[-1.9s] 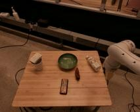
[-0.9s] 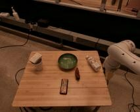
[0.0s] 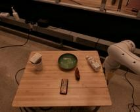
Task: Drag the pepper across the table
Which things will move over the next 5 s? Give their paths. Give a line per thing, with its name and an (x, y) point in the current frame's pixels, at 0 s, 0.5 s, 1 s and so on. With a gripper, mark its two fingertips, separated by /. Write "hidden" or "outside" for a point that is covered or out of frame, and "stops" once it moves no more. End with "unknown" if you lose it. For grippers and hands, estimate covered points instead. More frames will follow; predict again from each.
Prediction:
robot's right gripper: (107, 80)/(104, 67) (107, 79)/(100, 67) (104, 78)/(93, 68) (102, 77)/(91, 67) (101, 77)/(89, 70) (100, 78)/(87, 73) (97, 75)/(85, 71) (94, 72)/(82, 70) (89, 72)/(78, 70) (86, 73)/(75, 71) (84, 73)/(73, 71)

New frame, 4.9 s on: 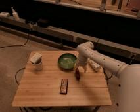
dark red pepper: (77, 74) (77, 74) (77, 74) (78, 74) (77, 74) (74, 73) (68, 72) (61, 71) (54, 72) (47, 76) (44, 78)
green bowl: (68, 62) (68, 62) (68, 62) (68, 62) (68, 62) (67, 61) (66, 60) (63, 58) stops
robot's right gripper: (85, 73)/(74, 71) (84, 73)/(73, 70) (84, 74)/(73, 73) (84, 75)/(73, 74) (80, 75)/(75, 75) (76, 74)/(71, 73) (70, 73)/(65, 72) (63, 71)/(58, 72) (56, 72)/(51, 73) (49, 76)/(44, 78) (45, 78)/(40, 81)

